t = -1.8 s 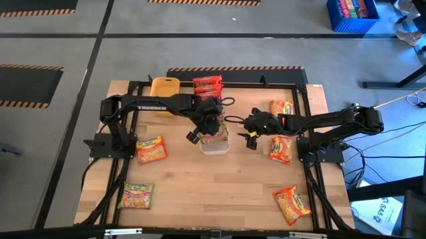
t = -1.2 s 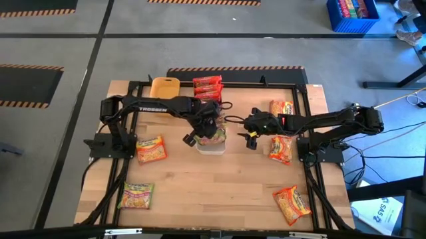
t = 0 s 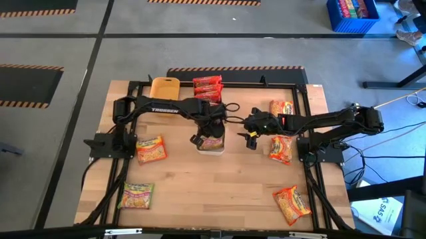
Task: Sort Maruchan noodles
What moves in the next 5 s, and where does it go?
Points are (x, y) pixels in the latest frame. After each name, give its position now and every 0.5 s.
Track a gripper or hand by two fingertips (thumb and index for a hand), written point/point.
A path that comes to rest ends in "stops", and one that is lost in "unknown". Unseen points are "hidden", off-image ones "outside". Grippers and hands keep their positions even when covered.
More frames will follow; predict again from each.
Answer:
green Maruchan noodle packet: (136, 196) (136, 196) (136, 196) (136, 196) (136, 196) (145, 194) (166, 188) (188, 183) (201, 180) (202, 181) (203, 183)
robot's left gripper: (211, 135)/(211, 135) (210, 129)/(208, 134) (183, 132)/(183, 138) (150, 157)/(150, 162) (139, 191)/(139, 196) (144, 196)/(144, 202) (182, 183)/(182, 188) (202, 181)/(200, 186) (191, 183)/(190, 189) (193, 181)/(191, 187) (195, 182)/(193, 188)
robot's right gripper: (237, 133)/(239, 124) (237, 133)/(239, 124) (235, 136)/(236, 127) (228, 147)/(228, 137) (225, 164)/(225, 153) (226, 169)/(226, 159) (226, 169)/(225, 159) (224, 170)/(225, 158) (216, 170)/(220, 159) (211, 172)/(216, 163) (207, 186)/(210, 177)

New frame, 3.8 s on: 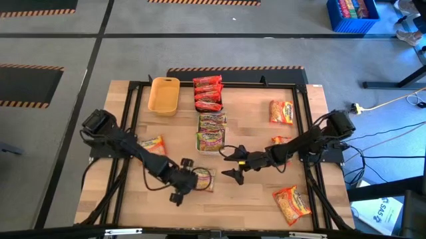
green Maruchan noodle packet: (200, 179) (201, 181) (202, 182) (203, 183) (203, 183) (204, 181) (207, 168) (209, 142) (210, 142) (210, 143) (211, 146)
robot's left gripper: (193, 182)/(191, 187) (193, 181)/(191, 187) (195, 182)/(193, 188) (197, 183)/(195, 189) (197, 184)/(195, 190) (196, 186)/(194, 191) (184, 181)/(182, 187) (185, 174)/(184, 180) (186, 172)/(185, 178) stops
robot's right gripper: (221, 172)/(224, 160) (211, 172)/(216, 162) (208, 180)/(212, 171) (205, 188)/(207, 178) (204, 184)/(206, 178) (204, 182)/(205, 179) (210, 166)/(210, 162) (214, 139)/(214, 134) (214, 145)/(214, 141) (214, 148)/(214, 144) (215, 152)/(216, 143)

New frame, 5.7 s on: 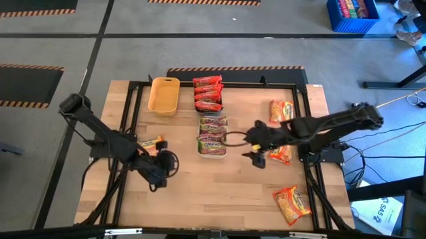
orange Maruchan noodle packet: (151, 150) (151, 150) (150, 150) (151, 151) (163, 158) (175, 166) (183, 171) (185, 171) (184, 173) (185, 174) (187, 179)
robot's left gripper: (177, 162)/(177, 168) (153, 145)/(155, 150) (145, 146)/(148, 151) (148, 151)/(151, 155) (158, 159)/(161, 163) (171, 167)/(173, 171) (187, 174)/(188, 180) (176, 174)/(176, 179) (174, 157)/(175, 162) (176, 156)/(179, 164) (180, 168)/(181, 175)
robot's right gripper: (242, 155)/(243, 141) (244, 157)/(247, 143) (234, 159)/(234, 143) (224, 171)/(220, 155) (224, 170)/(219, 154) (224, 170)/(219, 154) (227, 172)/(222, 156) (220, 187)/(217, 173) (209, 192)/(207, 177) stops

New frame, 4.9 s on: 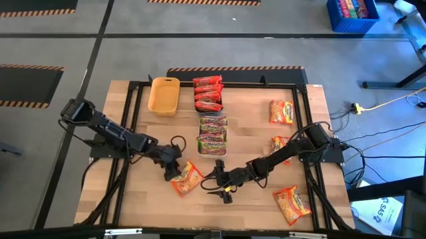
orange Maruchan noodle packet: (187, 179) (188, 179) (189, 180) (190, 181) (186, 169) (183, 156) (168, 116) (164, 89) (165, 87) (166, 85) (167, 83)
robot's left gripper: (179, 167)/(181, 173) (180, 170)/(182, 176) (184, 173)/(185, 178) (185, 176)/(185, 176) (186, 173)/(186, 173) (181, 152)/(181, 152) (168, 118)/(168, 118) (162, 89)/(162, 89) (161, 80)/(161, 80) (166, 79)/(166, 80) (170, 78)/(170, 80)
robot's right gripper: (207, 193)/(205, 179) (207, 193)/(205, 179) (207, 191)/(205, 177) (206, 191)/(205, 177) (213, 186)/(211, 170) (217, 164)/(215, 149) (216, 158)/(214, 143) (217, 158)/(215, 144) (216, 156)/(214, 141) (216, 147)/(214, 133) (217, 148)/(214, 135)

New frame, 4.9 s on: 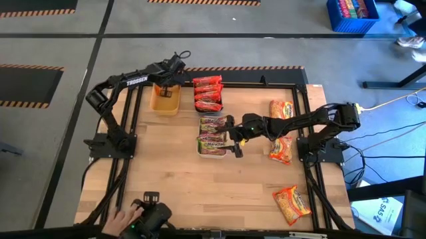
orange Maruchan noodle packet: (281, 150) (281, 150) (281, 150) (281, 150) (279, 151) (266, 158) (240, 170) (235, 170) (229, 169) (223, 170) (214, 171)
human hand: (138, 222)/(142, 208) (136, 233)/(139, 219) outside outside outside outside outside outside outside outside outside
robot's left gripper: (170, 79)/(170, 80) (166, 73)/(166, 78) (181, 97)/(183, 103) (185, 137)/(185, 143) (182, 157)/(182, 163) (183, 162)/(182, 168) (184, 161)/(183, 167) (191, 171)/(191, 177) (193, 174)/(193, 180) (195, 169)/(195, 176) (195, 167)/(195, 174)
robot's right gripper: (217, 148)/(214, 135) (217, 148)/(215, 134) (221, 150)/(219, 137) (242, 152)/(243, 142) (275, 151)/(276, 149) (263, 161)/(263, 160) (234, 175)/(235, 174) (249, 172)/(249, 171) (230, 188)/(231, 187) (242, 168)/(242, 167) (225, 177)/(225, 176)

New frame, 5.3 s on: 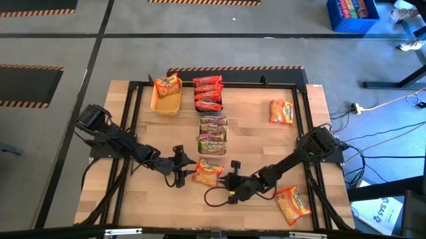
orange Maruchan noodle packet: (208, 173) (201, 193) (200, 195) (201, 196) (203, 197) (204, 196) (205, 195) (205, 195) (203, 195) (201, 193) (191, 177)
robot's left gripper: (197, 164)/(197, 172) (190, 191)/(189, 198) (199, 175)/(198, 183) (199, 174)/(198, 183) (201, 182)/(199, 190) (201, 184)/(201, 190) (203, 185)/(203, 192) (205, 188)/(205, 193) (205, 192)/(205, 192) (204, 192)/(204, 192) (189, 172)/(189, 172)
robot's right gripper: (219, 180)/(219, 179) (216, 180)/(216, 178) (214, 191)/(214, 186) (212, 207)/(210, 191) (212, 205)/(210, 189) (212, 202)/(211, 186) (212, 202)/(211, 186) (212, 202)/(211, 186) (213, 202)/(211, 186) (222, 196)/(221, 179) (226, 183)/(226, 167)

